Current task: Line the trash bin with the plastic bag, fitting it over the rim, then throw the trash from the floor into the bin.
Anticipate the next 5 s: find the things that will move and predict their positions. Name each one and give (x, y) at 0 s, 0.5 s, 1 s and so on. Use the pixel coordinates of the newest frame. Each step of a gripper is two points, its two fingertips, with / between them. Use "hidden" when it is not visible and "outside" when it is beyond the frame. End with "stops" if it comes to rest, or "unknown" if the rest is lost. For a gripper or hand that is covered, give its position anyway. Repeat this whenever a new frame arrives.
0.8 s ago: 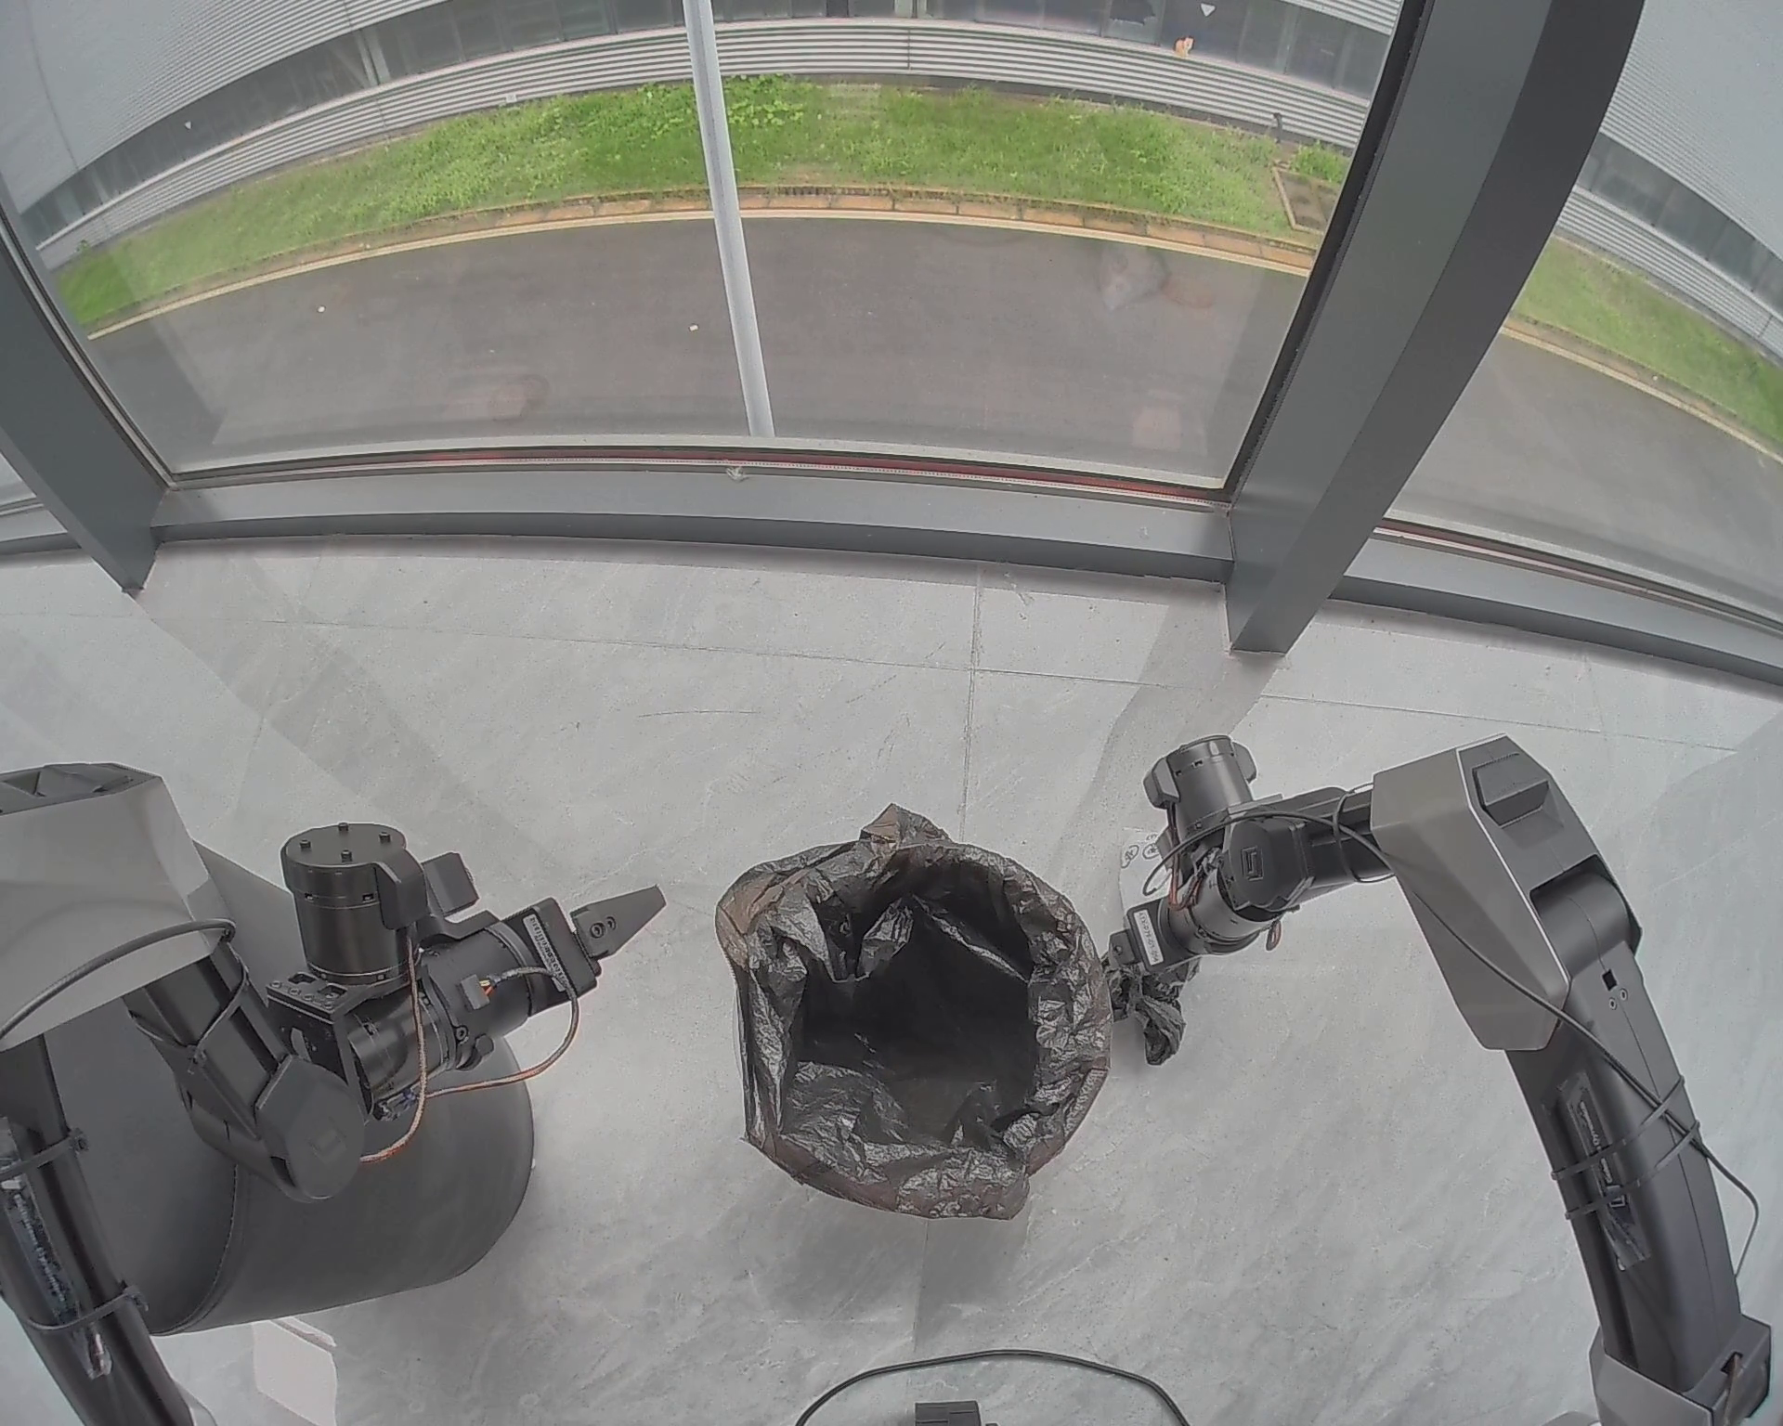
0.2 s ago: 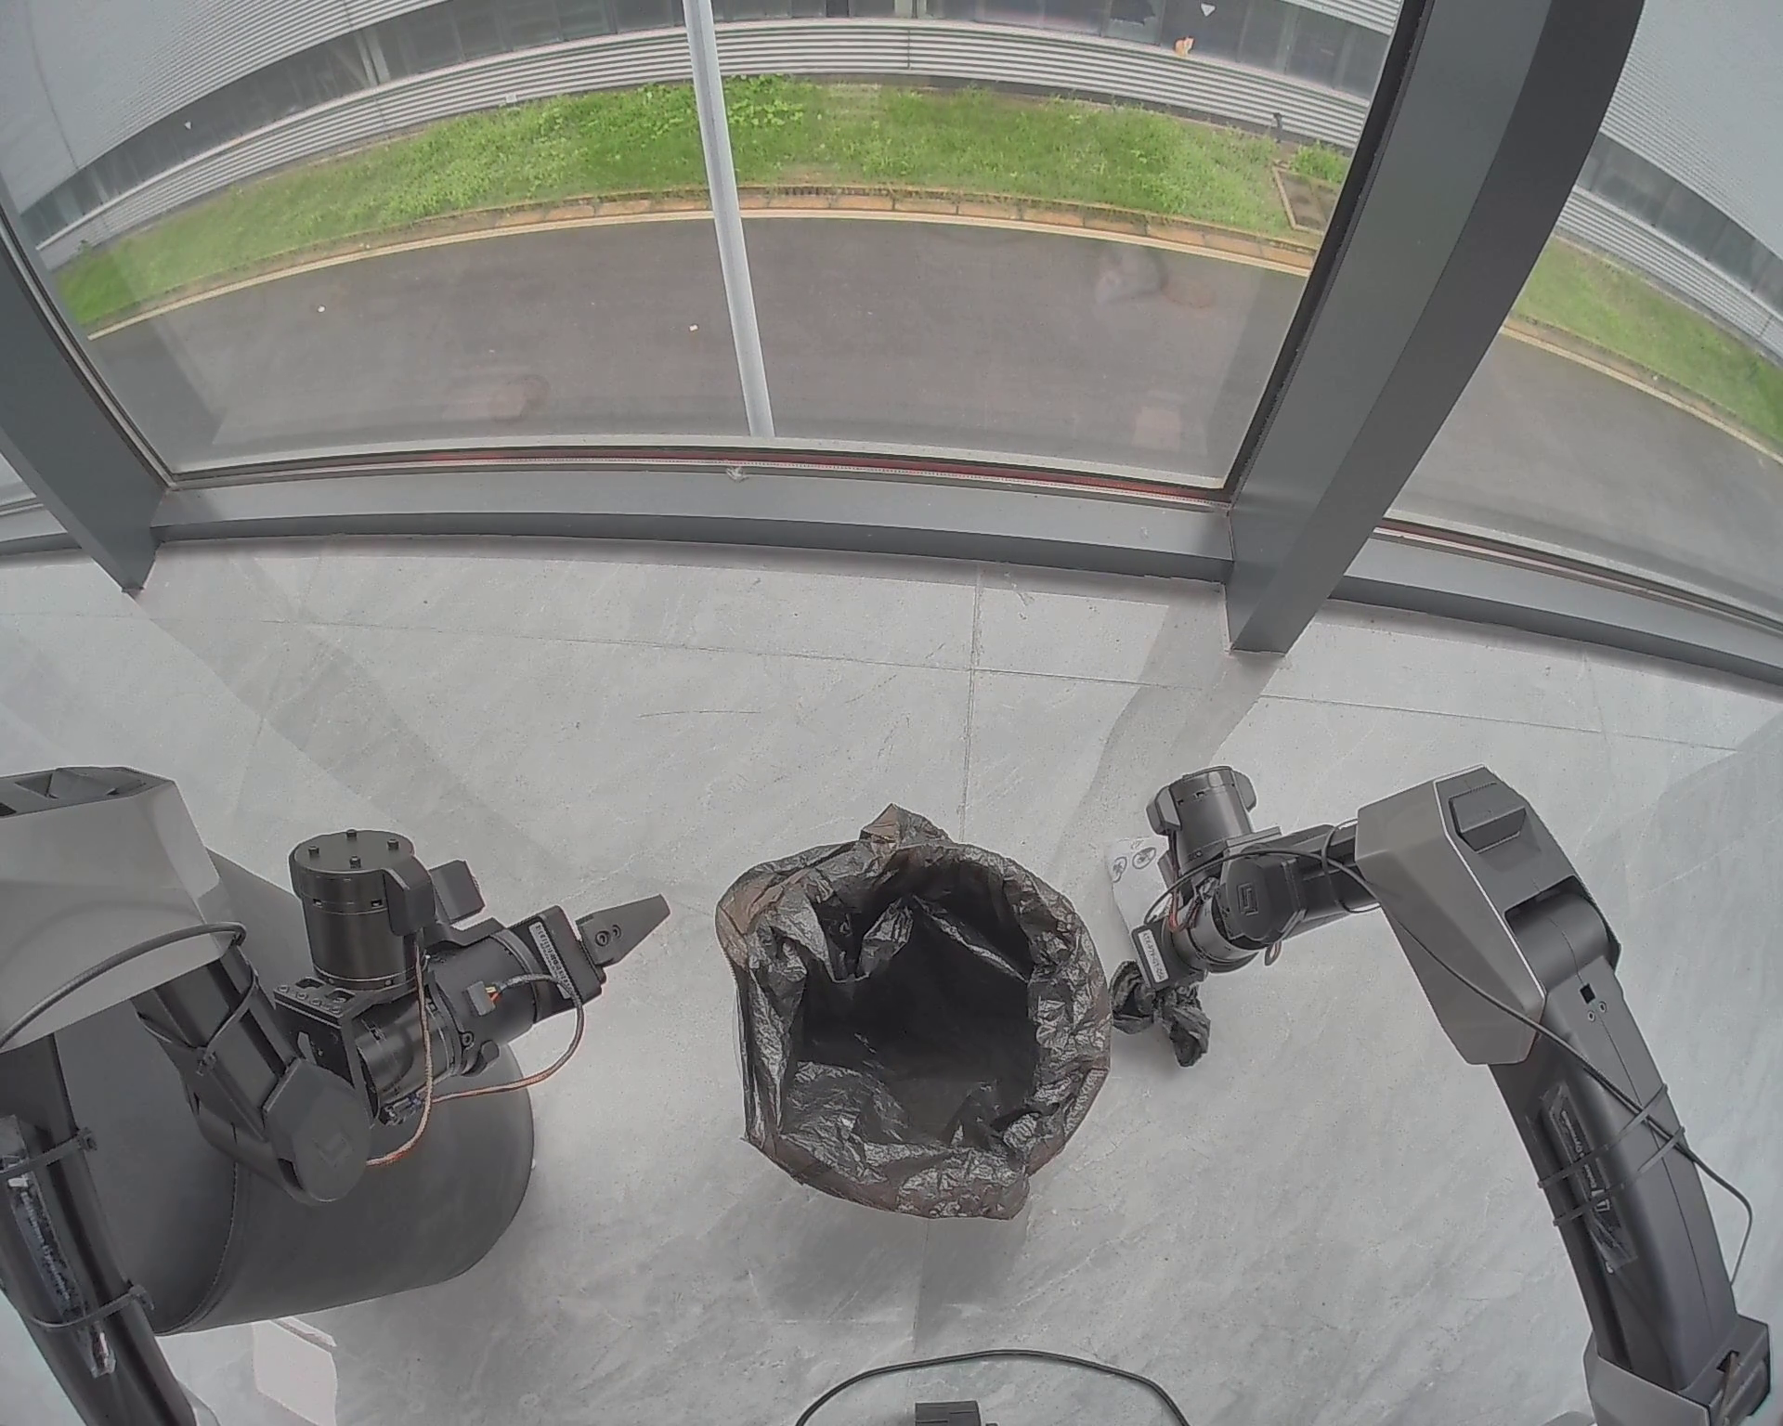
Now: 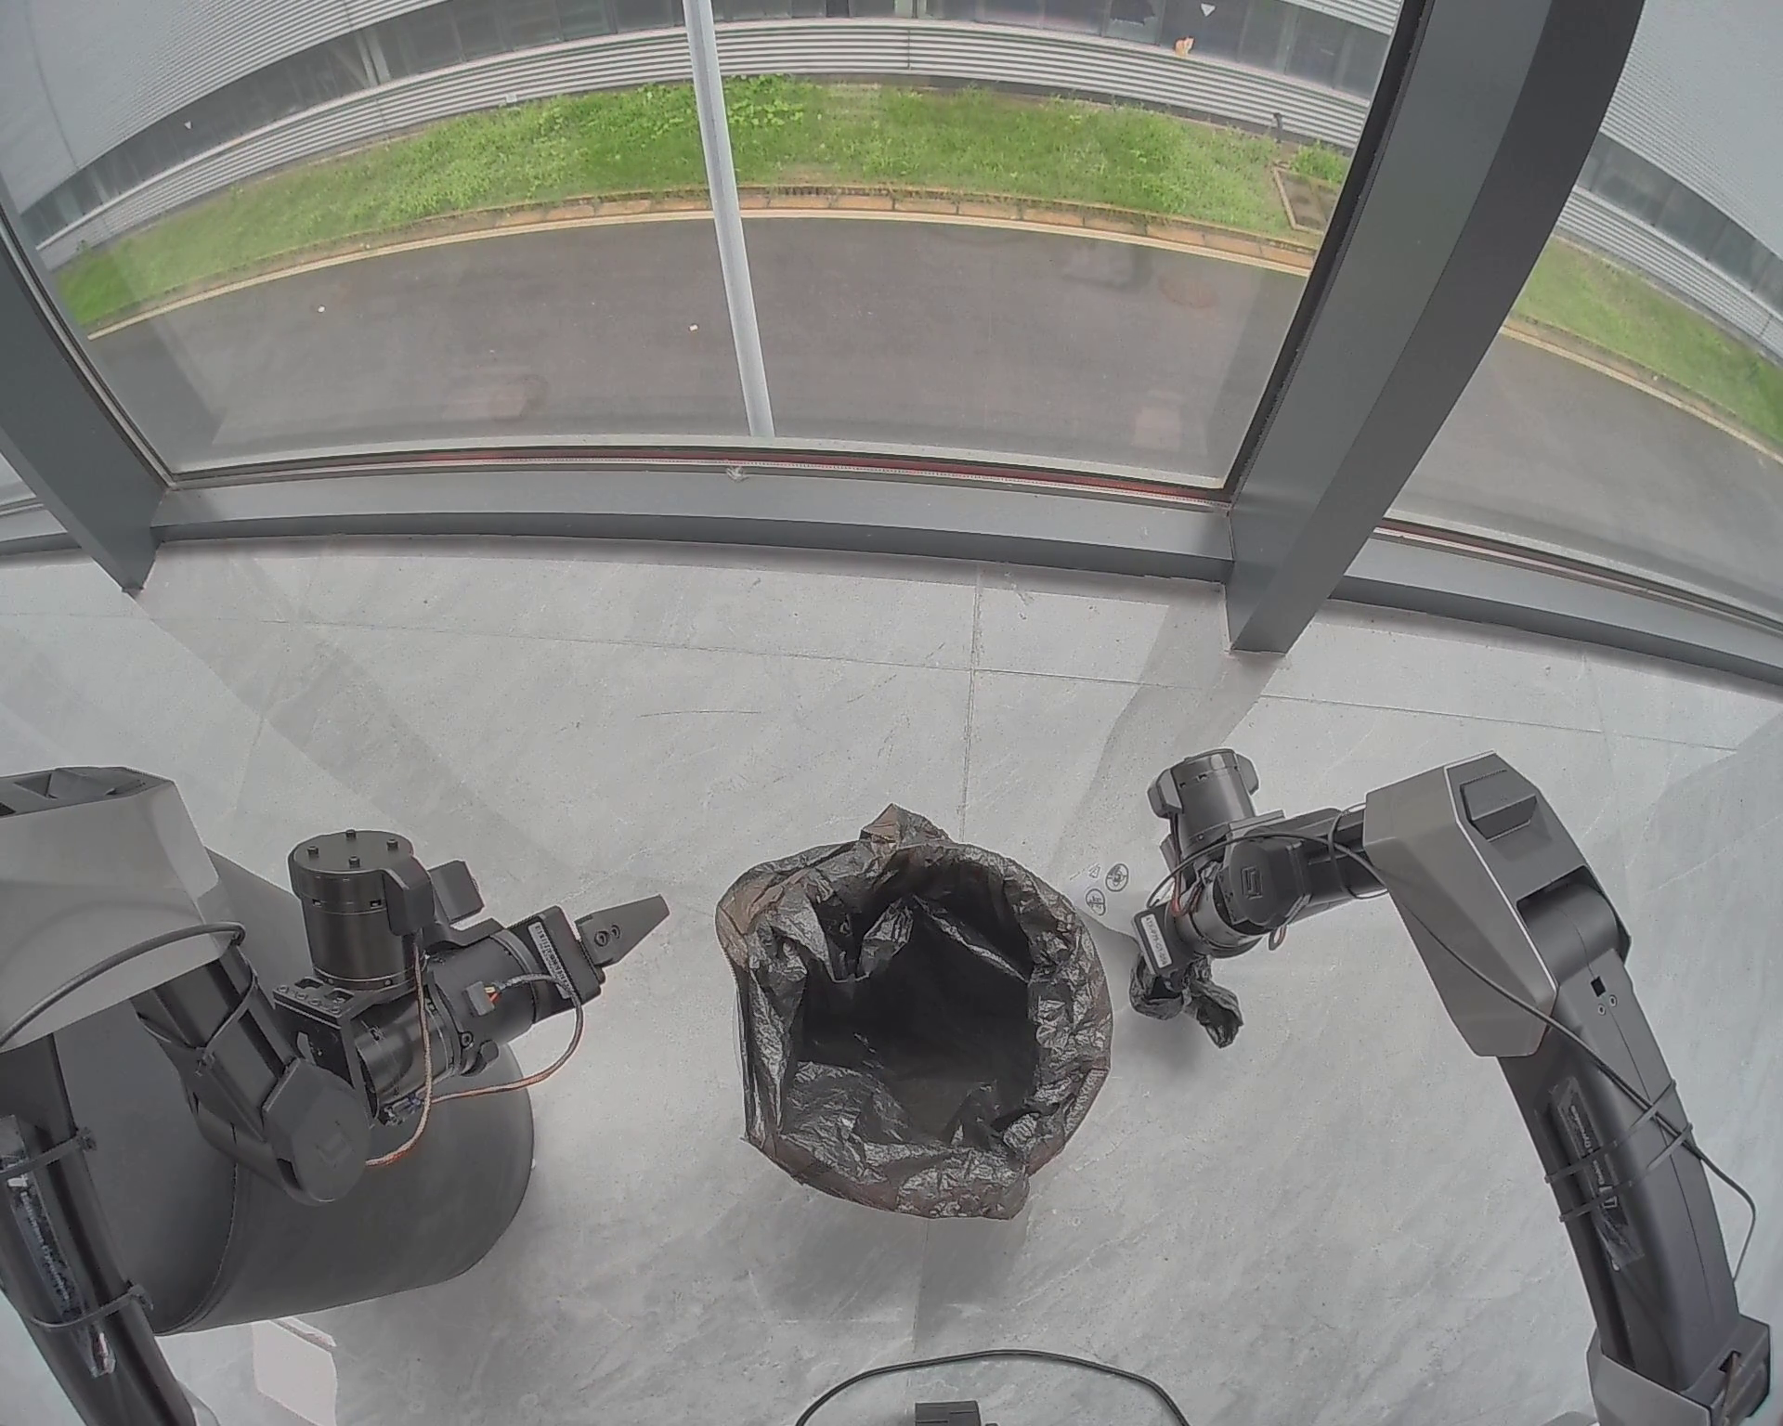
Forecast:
crumpled black plastic bag: (1187, 997) (1206, 919) (1162, 1042) (1076, 1060) (991, 1079) (905, 1097) (819, 1106) (911, 1084) (939, 1079) stops
translucent white plastic packet: (1134, 905) (1100, 830) (1003, 916) (957, 944) (910, 972) (864, 1000) (839, 987) (871, 988) (883, 995) (885, 1004) (888, 1012)
robot's left gripper: (568, 951)/(664, 911) (560, 928)/(655, 888) (556, 924)/(652, 886) (559, 927)/(655, 889) (565, 934)/(661, 897) (568, 937)/(664, 900) (569, 938)/(665, 901) (569, 938)/(665, 902) (573, 944)/(670, 907) (572, 935)/(668, 899) (479, 856)/(609, 858)
robot's right gripper: (1179, 938)/(1186, 935) (1179, 853)/(1186, 848) (1127, 944)/(1137, 937) (1039, 1075)/(1049, 1070) (943, 1040)/(952, 1037) (873, 1045)/(1000, 986) (806, 1023)/(948, 966) (885, 968)/(1024, 916) (867, 924)/(1012, 871) (842, 1007)/(986, 934) (1206, 1060)/(1328, 932)

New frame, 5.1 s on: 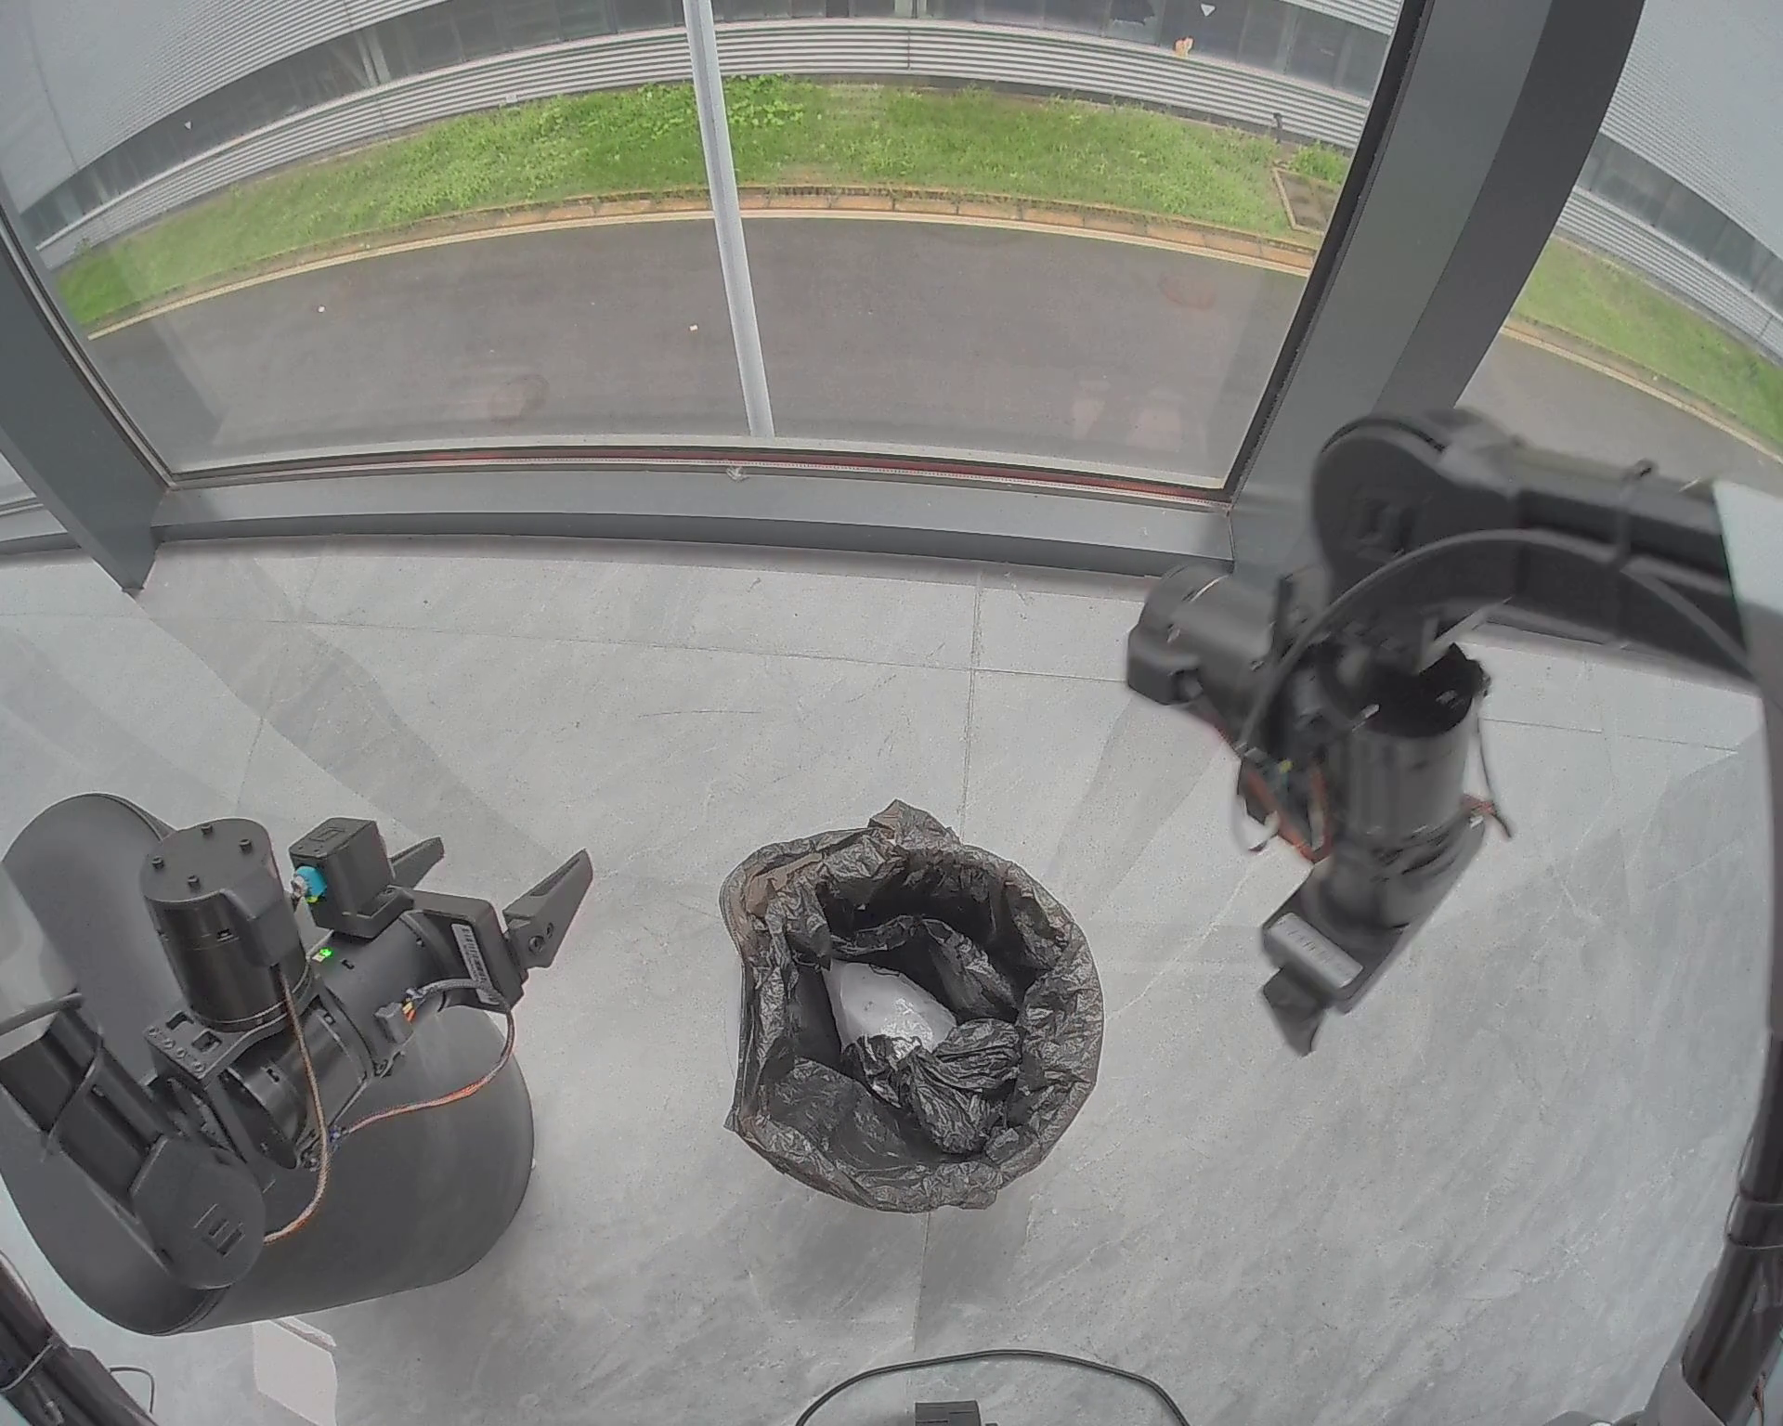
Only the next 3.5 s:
robot's left gripper: (449, 851)/(586, 866) (308, 958)/(454, 1005) (122, 1064)/(251, 1117) (47, 1173)/(156, 1217) (90, 1216)/(217, 1281) stops
robot's right gripper: (1303, 1039)/(1422, 907) (1661, 848)/(1773, 771) outside outside (1683, 1194)/(1777, 1126) stops

